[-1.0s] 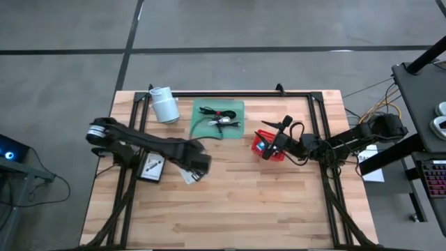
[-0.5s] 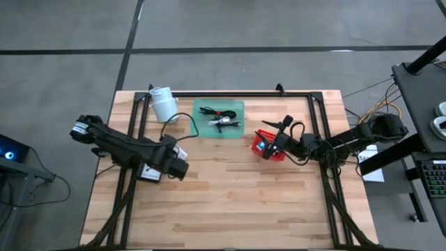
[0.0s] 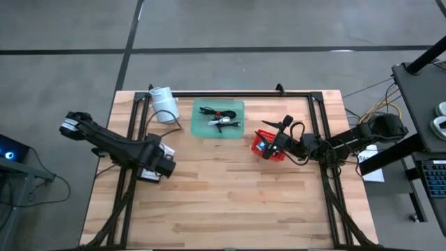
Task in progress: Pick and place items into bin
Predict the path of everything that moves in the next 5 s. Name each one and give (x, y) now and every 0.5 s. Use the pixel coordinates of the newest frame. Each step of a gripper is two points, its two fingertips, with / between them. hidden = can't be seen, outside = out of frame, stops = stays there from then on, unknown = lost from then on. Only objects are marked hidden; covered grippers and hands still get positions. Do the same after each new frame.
small white plastic packet: (162, 154) (158, 159) (154, 164) stops
robot's left gripper: (153, 154)/(153, 154) (143, 157)/(143, 157) (140, 161)/(141, 162) (143, 154)/(147, 155) (183, 149)/(186, 152) (212, 147)/(212, 151) (191, 141)/(191, 145) (178, 144)/(178, 144) (177, 143)/(177, 143) (176, 142)/(176, 142) (177, 146)/(177, 146)
robot's right gripper: (255, 130)/(260, 121) (255, 130)/(260, 121) (255, 130)/(260, 121) (255, 130)/(260, 121) (255, 130)/(260, 121) (255, 130)/(260, 121) (254, 132)/(259, 123) (251, 145)/(253, 135) (262, 152)/(262, 150) (280, 144)/(280, 144) (284, 143)/(284, 143)

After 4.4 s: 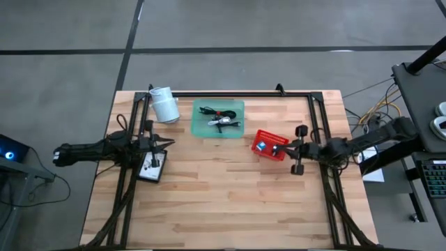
robot's left gripper: (176, 142)/(176, 142) (177, 145)/(177, 145) (178, 149)/(178, 150) stops

